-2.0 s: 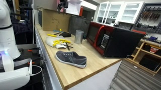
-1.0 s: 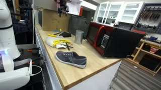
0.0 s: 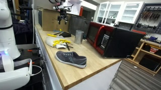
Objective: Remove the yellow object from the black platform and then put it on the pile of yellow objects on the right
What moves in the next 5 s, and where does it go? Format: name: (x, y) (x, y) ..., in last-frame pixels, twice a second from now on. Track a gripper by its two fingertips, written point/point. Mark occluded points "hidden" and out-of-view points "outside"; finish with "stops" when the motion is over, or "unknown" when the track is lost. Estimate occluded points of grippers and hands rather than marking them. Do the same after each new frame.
gripper: (65, 24)/(60, 24) (67, 26)/(60, 26) (66, 27)/(60, 27) (63, 29)/(57, 28) (64, 30)/(58, 30) (64, 31)/(58, 30) (63, 32)/(60, 32) (63, 32)/(62, 32) (63, 31)/(62, 31) (62, 31)/(62, 31) (61, 32)/(60, 32)

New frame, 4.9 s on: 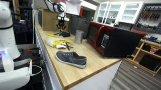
yellow T-handle hex key: (61, 31) (62, 31) (63, 31) (62, 29) (62, 27) (62, 25) (63, 23) (62, 25) (62, 28) (62, 30) (62, 32)
gripper: (61, 32)/(60, 32) (61, 32)/(60, 32) (63, 32)/(62, 31) (63, 30)/(63, 30) (63, 28)/(63, 28) (63, 26)/(62, 26) (64, 25)/(63, 25) (63, 28)/(62, 28) (63, 31)/(62, 32) (62, 34)/(61, 35) (62, 35)/(62, 35)

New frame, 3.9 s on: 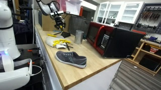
yellow T-handle hex key: (62, 28) (62, 30) (62, 31) (62, 33) (62, 37) (62, 40) stops
gripper: (63, 31)/(62, 31) (62, 34)/(61, 34) (62, 35)/(62, 35) (63, 36)/(62, 35) (64, 35)/(61, 34) (64, 32)/(58, 32) (63, 30)/(56, 30) (62, 29)/(55, 29) (64, 29)/(58, 28) (65, 30)/(60, 29) (64, 31)/(61, 31)

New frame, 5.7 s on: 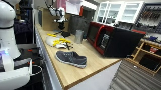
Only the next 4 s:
gripper: (61, 32)/(61, 32) (64, 32)/(64, 32) (65, 33)/(65, 33) (64, 29)/(64, 29) (65, 27)/(62, 26) (67, 23)/(61, 23) (67, 18)/(61, 19) (67, 14)/(62, 15) (67, 11)/(62, 12)

